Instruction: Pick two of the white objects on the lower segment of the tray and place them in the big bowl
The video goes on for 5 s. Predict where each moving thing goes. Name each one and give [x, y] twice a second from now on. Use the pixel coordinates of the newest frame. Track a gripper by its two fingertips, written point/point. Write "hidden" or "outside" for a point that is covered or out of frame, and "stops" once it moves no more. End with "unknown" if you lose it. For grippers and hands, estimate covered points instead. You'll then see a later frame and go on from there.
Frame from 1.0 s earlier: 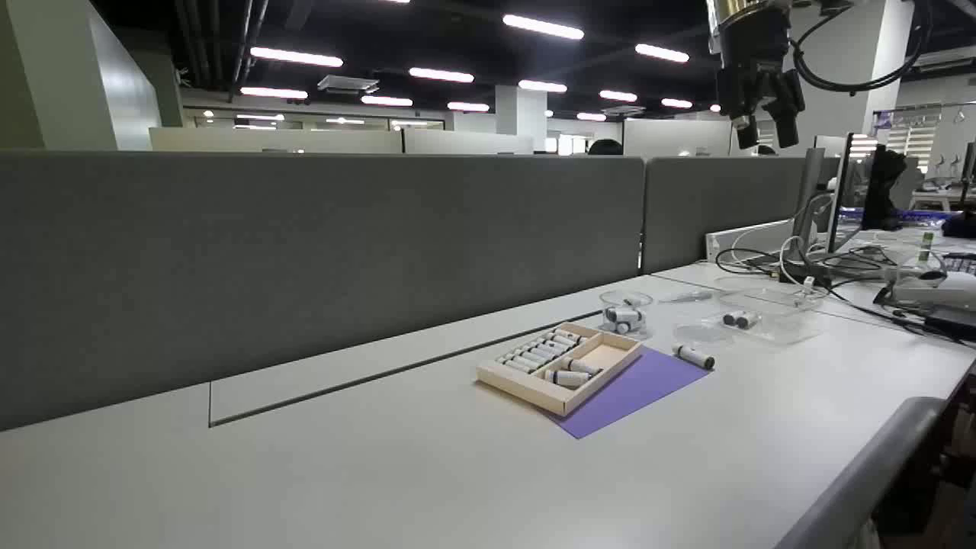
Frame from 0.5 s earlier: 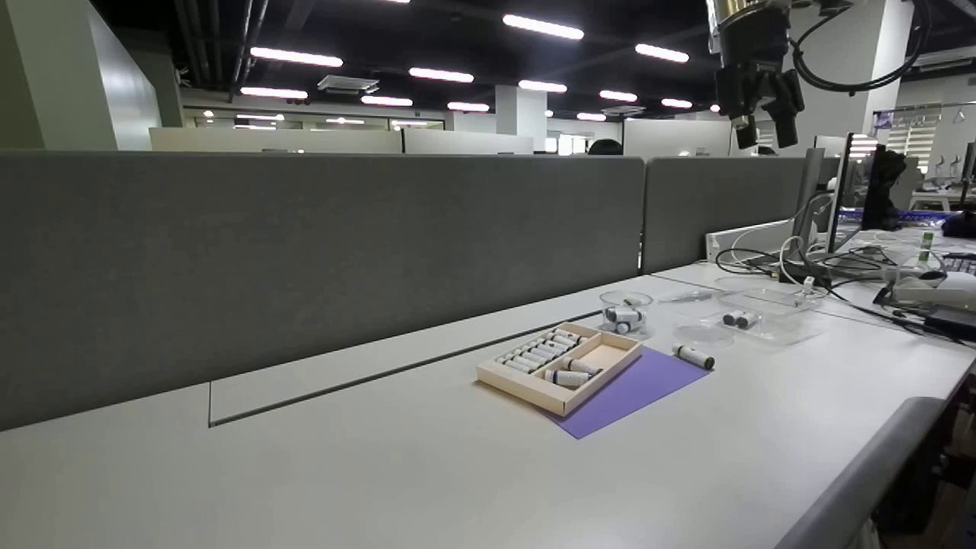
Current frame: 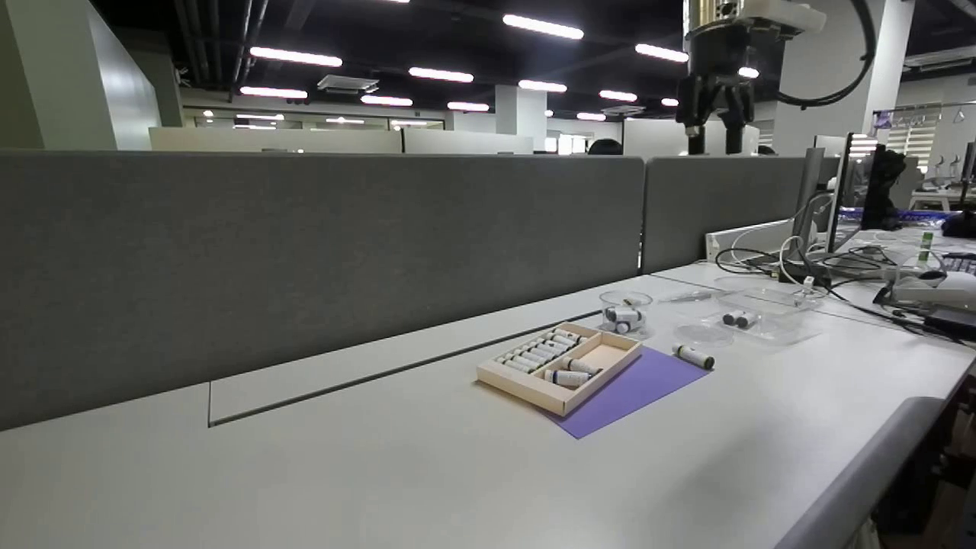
white cylinder with dark ends: [567, 378] [567, 378] [567, 378] [567, 378] [567, 378] [567, 378] [568, 378] [572, 363] [576, 336] [597, 298] [631, 283]
white cylinder with dark ends: [583, 368] [583, 368] [583, 368] [583, 368] [583, 368] [583, 368] [582, 368] [582, 358] [585, 331] [607, 295] [641, 280]
gripper: [732, 152]/[699, 154] [628, 199]/[605, 206] [567, 245]/[544, 255] [567, 242]/[544, 252] [570, 295]/[545, 308] [584, 354]/[557, 370] [592, 368]/[566, 383] [587, 375]/[573, 383] [584, 366]/[584, 366] [601, 324]/[601, 324] [636, 307]/[636, 307]

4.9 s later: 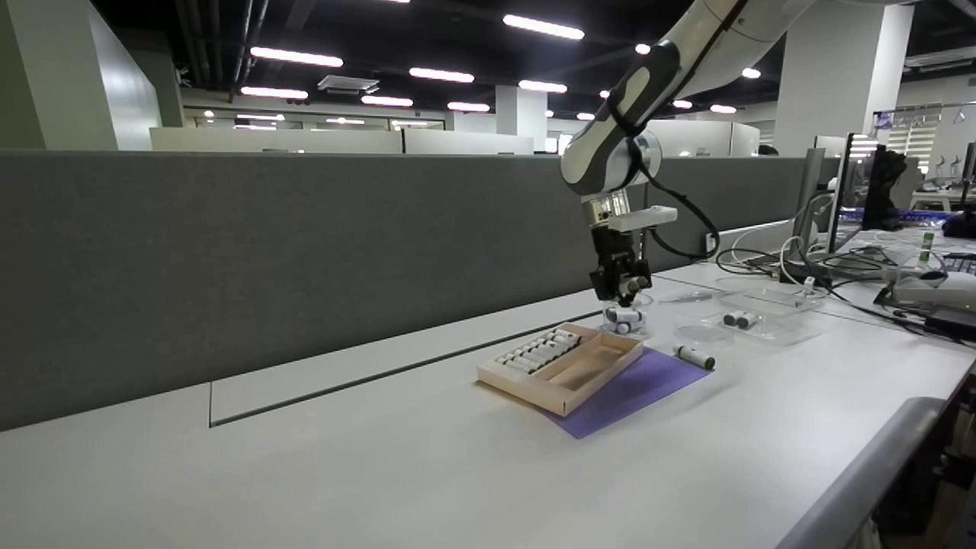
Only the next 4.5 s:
white cylinder with dark ends: [622, 285] [691, 273] [754, 267] [795, 256] [811, 262] [809, 266] [801, 269] [775, 274] [772, 295] [760, 312]
white cylinder with dark ends: [631, 282] [700, 269] [763, 263] [804, 251] [820, 258] [818, 261] [811, 265] [786, 271] [784, 291] [780, 314]
gripper: [628, 310]/[628, 310] [701, 297]/[701, 297] [763, 285]/[763, 285] [811, 258]/[811, 258] [827, 270]/[827, 270] [827, 277]/[827, 277] [824, 280]/[824, 280] [781, 284]/[781, 284] [782, 271]/[760, 278] [795, 240]/[754, 254]

